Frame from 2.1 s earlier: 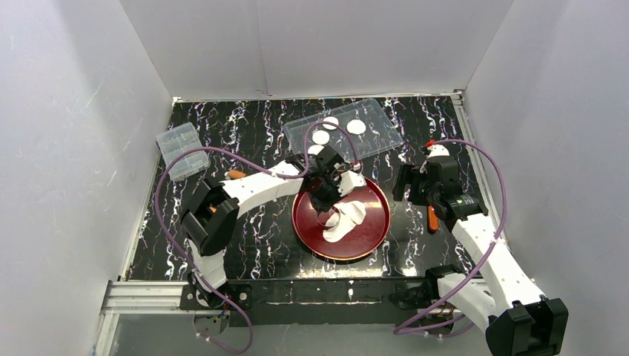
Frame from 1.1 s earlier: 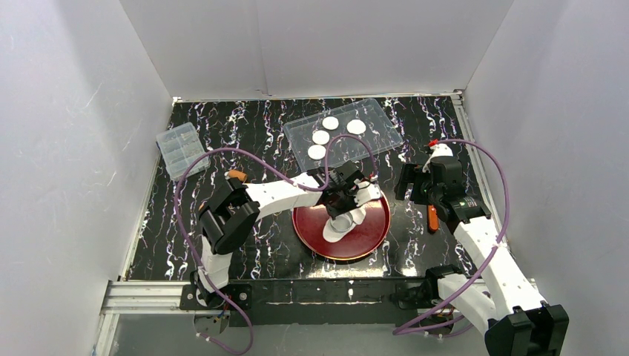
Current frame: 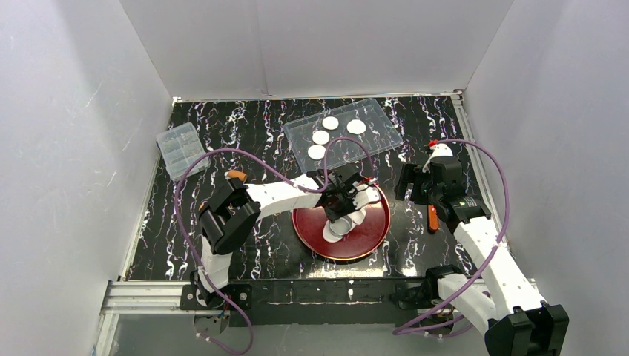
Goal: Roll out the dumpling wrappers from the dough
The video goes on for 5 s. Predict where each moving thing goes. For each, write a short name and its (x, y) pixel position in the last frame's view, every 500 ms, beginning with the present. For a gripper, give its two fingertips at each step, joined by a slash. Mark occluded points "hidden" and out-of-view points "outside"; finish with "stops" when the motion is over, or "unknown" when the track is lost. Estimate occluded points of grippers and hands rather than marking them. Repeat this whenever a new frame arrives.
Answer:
left gripper: (331, 221)/(336, 218) (329, 220)/(334, 218) (328, 219)/(333, 217) (325, 216)/(332, 213) (320, 207)/(327, 204) (323, 213)/(330, 212) stops
right gripper: (399, 199)/(416, 203) (399, 199)/(416, 203) (398, 199)/(415, 203) (391, 201)/(407, 204) (369, 203)/(382, 207) (347, 214)/(352, 217) (344, 215)/(349, 219) (343, 217)/(347, 221) stops

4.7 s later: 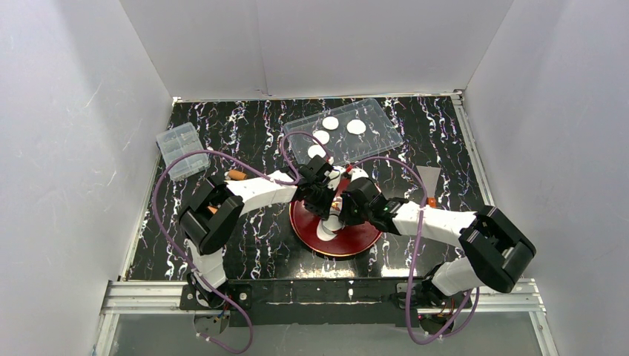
metal ring cutter: (332, 221) (330, 220) (328, 218) (330, 219) (330, 218) (326, 215) (326, 215) (328, 217) (330, 219) (325, 216) (322, 213)

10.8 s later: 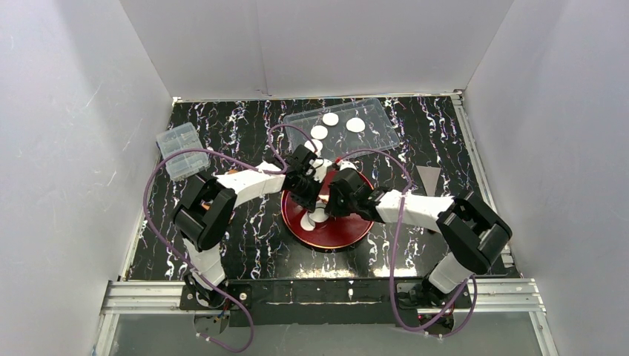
metal ring cutter: (318, 212) (318, 212) (318, 212) (319, 214) (320, 216) (321, 217) (320, 214) (320, 208) (314, 204) (314, 201) (316, 198)
left gripper: (309, 209)/(314, 208) (309, 209)/(314, 208) (309, 209)/(314, 208) (309, 211)/(315, 209) (311, 212)/(316, 211) (312, 213)/(317, 212) (312, 211)/(317, 209) (312, 206)/(317, 205) (304, 201)/(309, 199) (305, 198)/(310, 196) (307, 195)/(312, 193)
right gripper: (325, 210)/(329, 214) (325, 210)/(329, 214) (325, 210)/(329, 214) (326, 212)/(330, 215) (327, 213)/(331, 217) (328, 214)/(332, 218) (327, 211)/(332, 215) (328, 206)/(335, 209) (332, 202)/(344, 205) (356, 198)/(373, 201) (363, 205)/(380, 208)

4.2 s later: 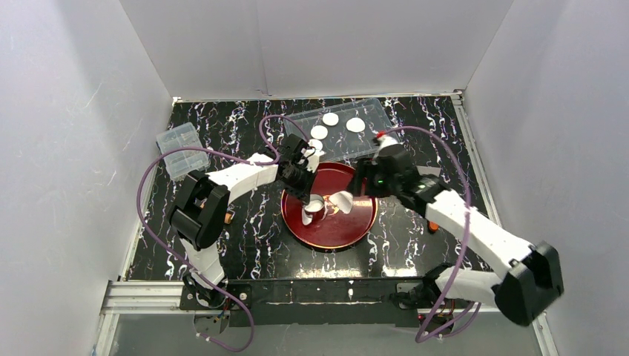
metal ring cutter: (313, 204) (315, 200) (316, 197) (310, 181) (307, 172) (305, 166) (305, 162) (305, 163) (307, 168) (311, 171) (312, 173)
white dough sheet: (325, 207) (327, 205) (328, 204) (327, 195) (326, 191) (326, 189) (326, 188) (326, 189) stops
metal scraper with orange handle: (431, 199) (431, 199) (431, 199) (431, 199) (431, 199) (430, 197) (421, 194) (409, 191) (376, 203) (347, 218) (338, 219)
left gripper: (304, 201)/(309, 199) (306, 197)/(310, 195) (307, 193)/(312, 191) (301, 178)/(306, 176) (297, 169)/(302, 167) (295, 163)/(300, 161) (294, 160)/(299, 158) (295, 161)/(300, 159) (298, 165)/(303, 163) (301, 168)/(306, 166) (302, 170)/(307, 168)
right gripper: (351, 194)/(368, 196) (358, 201)/(375, 203) (365, 207)/(383, 210) (364, 207)/(382, 210) (395, 208)/(410, 211) (423, 209)/(434, 212) (414, 209)/(424, 212) (405, 210)/(414, 212) (381, 224)/(389, 223) (357, 238)/(365, 235) (348, 239)/(356, 235)

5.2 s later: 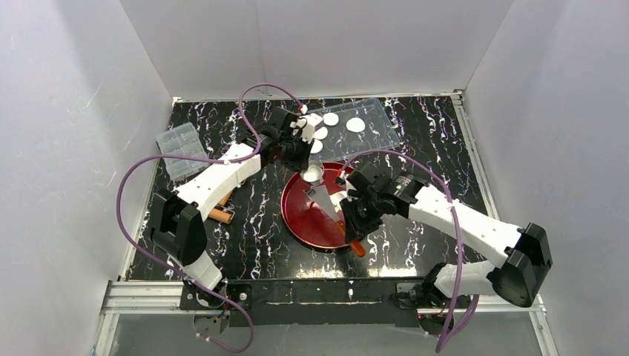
metal ring cutter: (313, 173) (305, 167) (298, 161) (290, 155) (290, 159) (292, 163) (294, 167) (318, 194) (321, 196) (319, 193) (313, 188)
metal scraper with orange handle: (337, 218) (336, 226) (335, 233) (334, 240) (337, 236) (340, 232) (343, 228) (341, 226) (340, 225) (338, 223) (336, 222)
left gripper: (303, 170)/(308, 168) (295, 165)/(300, 162) (288, 159)/(293, 156) (280, 153)/(285, 151) (281, 156)/(286, 154) (283, 160)/(288, 157) (285, 163)/(290, 161) (311, 188)/(315, 187) (313, 190)/(318, 189) (310, 187)/(315, 186) (304, 183)/(308, 182)
right gripper: (347, 238)/(355, 234) (347, 244)/(355, 240) (347, 250)/(355, 245) (347, 256)/(355, 251) (350, 253)/(358, 248) (353, 250)/(361, 245) stops

